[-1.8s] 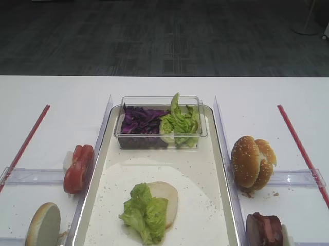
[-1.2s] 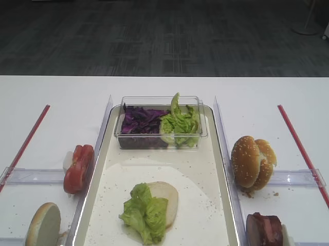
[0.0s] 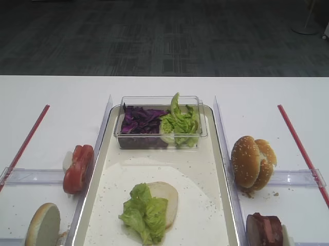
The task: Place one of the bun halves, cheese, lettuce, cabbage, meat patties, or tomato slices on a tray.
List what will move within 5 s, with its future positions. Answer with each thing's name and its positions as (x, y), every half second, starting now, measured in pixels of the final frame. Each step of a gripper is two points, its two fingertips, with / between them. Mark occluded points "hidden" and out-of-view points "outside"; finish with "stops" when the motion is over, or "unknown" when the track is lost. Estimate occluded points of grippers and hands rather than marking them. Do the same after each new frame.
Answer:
robot's left gripper: outside outside/(2, 159) outside/(16, 149) (6, 144)/(38, 146) (56, 149)/(87, 153) (68, 152)/(100, 153) (75, 161)/(104, 161) (81, 168)/(109, 168) (83, 168)/(108, 169) (83, 168)/(93, 169) (86, 169)/(89, 169)

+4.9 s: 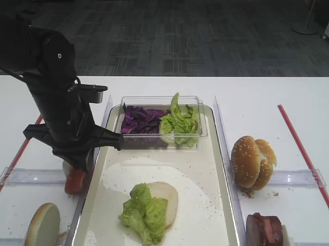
red tomato slices: (84, 170) (89, 167) (94, 164) (105, 164) (134, 173) (155, 166) (156, 173) (156, 186) (157, 195) (158, 197) (157, 198)
robot's left gripper: (86, 169)/(89, 169) (87, 163)/(90, 163) (80, 152)/(83, 152) (105, 164)/(108, 164) (132, 172)/(135, 172) (151, 165)/(154, 165) (154, 171)/(156, 171) (154, 186)/(157, 186) (154, 195)/(157, 195) (157, 196)/(160, 195) (156, 196)/(159, 196)

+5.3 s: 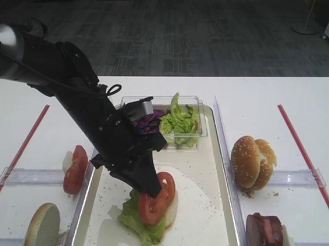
red tomato slices: (157, 198) (155, 202) (150, 204) (147, 206) stops
robot's left gripper: (155, 196)/(158, 196) (152, 197)/(160, 196) (140, 201)/(158, 199) (132, 202)/(157, 201) (128, 201)/(154, 200) (132, 172)/(157, 172) (143, 140)/(169, 139) (136, 130)/(162, 130) (94, 124)/(119, 132) (70, 116)/(97, 123) (10, 108)/(39, 111)

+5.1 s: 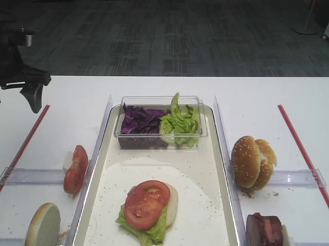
robot's left gripper: (3, 108)/(32, 110) outside/(18, 101) outside outside outside stops

